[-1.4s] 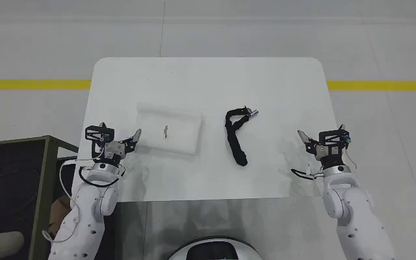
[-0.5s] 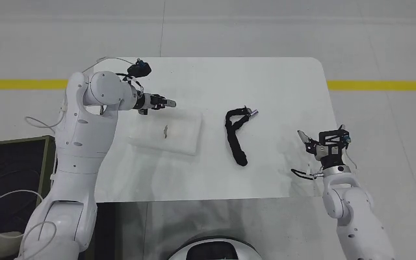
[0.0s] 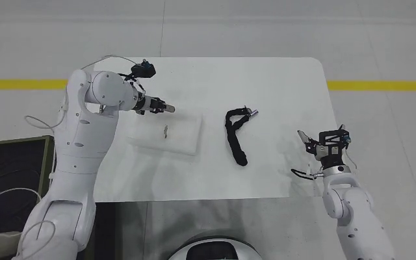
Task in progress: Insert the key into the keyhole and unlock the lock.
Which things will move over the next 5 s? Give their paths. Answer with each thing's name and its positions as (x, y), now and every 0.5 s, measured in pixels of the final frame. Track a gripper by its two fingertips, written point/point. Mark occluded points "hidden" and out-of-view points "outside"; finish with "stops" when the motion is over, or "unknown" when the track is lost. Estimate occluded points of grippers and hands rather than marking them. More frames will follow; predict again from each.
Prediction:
small silver key: (166, 131) (166, 131) (166, 131) (166, 131) (166, 131) (167, 118) (164, 109) stops
robot's left gripper: (143, 106)/(176, 110) (163, 110)/(183, 120) (162, 124)/(173, 130) (163, 130)/(167, 131) (165, 129)/(169, 131) (167, 117)/(168, 117) (164, 99)/(164, 99) (163, 109)/(163, 108) stops
robot's right gripper: (298, 132)/(341, 127) (298, 132)/(341, 127) (298, 132)/(341, 127) (298, 132)/(341, 127) (298, 132)/(341, 127) (298, 132)/(341, 127) (298, 132)/(341, 127) (292, 134)/(333, 127) (254, 122)/(279, 127) (247, 136)/(266, 148) (223, 118)/(254, 131)

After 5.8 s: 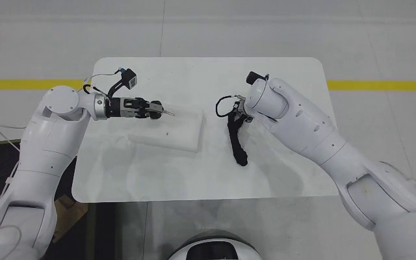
black chain lock: (240, 135) (240, 135) (238, 130) (235, 122) (236, 112) (238, 115) (240, 136) (239, 141) stops
robot's right gripper: (232, 109)/(251, 118) (237, 118)/(253, 125) (237, 117)/(250, 123) (237, 104)/(237, 104) (244, 103)/(245, 104) (258, 98)/(258, 99) (241, 143)/(241, 143) (230, 149)/(249, 147) (222, 151)/(244, 144) (220, 160)/(239, 150) (221, 157)/(233, 151)

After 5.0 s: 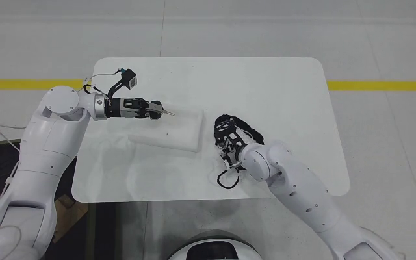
small silver key: (165, 112) (165, 112) (165, 112) (165, 112) (169, 100) (181, 110) (191, 120) (195, 121) (195, 119) (196, 121) (197, 123)
black chain lock: (239, 141) (239, 136) (240, 136) (225, 132) (222, 135) (217, 144) (214, 148) (215, 144) (215, 144) (213, 147) (213, 147)
robot's left gripper: (163, 109)/(163, 108) (163, 109)/(163, 108) (163, 109)/(163, 108) (163, 109)/(163, 108) (161, 93)/(161, 92) (173, 100)/(173, 100) (188, 117)/(188, 117) (192, 117)/(192, 117) (191, 115)/(191, 115) (194, 117)/(194, 117) (196, 121)/(196, 121)
robot's right gripper: (221, 157)/(233, 151) (234, 137)/(234, 137) (234, 133)/(234, 133) (235, 118)/(235, 118) (229, 123)/(228, 123) (224, 122)/(223, 122) (216, 131)/(216, 131) (216, 132)/(216, 132) (216, 131)/(216, 131) (215, 132)/(215, 132) (213, 134)/(213, 134)

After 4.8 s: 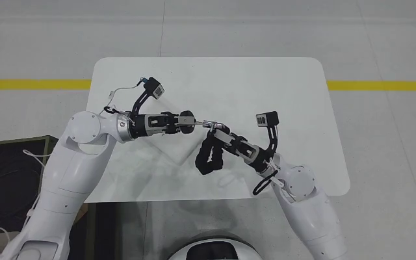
small silver key: (197, 123) (198, 123) (194, 125) (193, 127) (193, 129) (195, 130) (197, 131) (200, 130) (209, 122) (239, 114) (236, 125)
black chain lock: (213, 147) (213, 148) (214, 148) (214, 146) (214, 149) (216, 148) (219, 147) (221, 145) (226, 140) (242, 131) (242, 140)
robot's left gripper: (196, 120)/(196, 120) (196, 123)/(195, 121) (177, 122)/(160, 110) (186, 128)/(180, 124) (191, 127)/(191, 127) (196, 129)/(196, 129) (200, 132)/(200, 132) (201, 129)/(201, 130) (200, 124)/(201, 126) (186, 105)/(205, 149) (186, 105)/(205, 150)
robot's right gripper: (213, 133)/(213, 133) (214, 133)/(214, 133) (217, 131)/(216, 132) (212, 132)/(212, 132) (211, 134)/(211, 134) (214, 134)/(214, 135) (218, 131)/(218, 131) (220, 128)/(220, 128) (226, 123)/(226, 123) (251, 119)/(251, 119) (248, 124)/(249, 123)

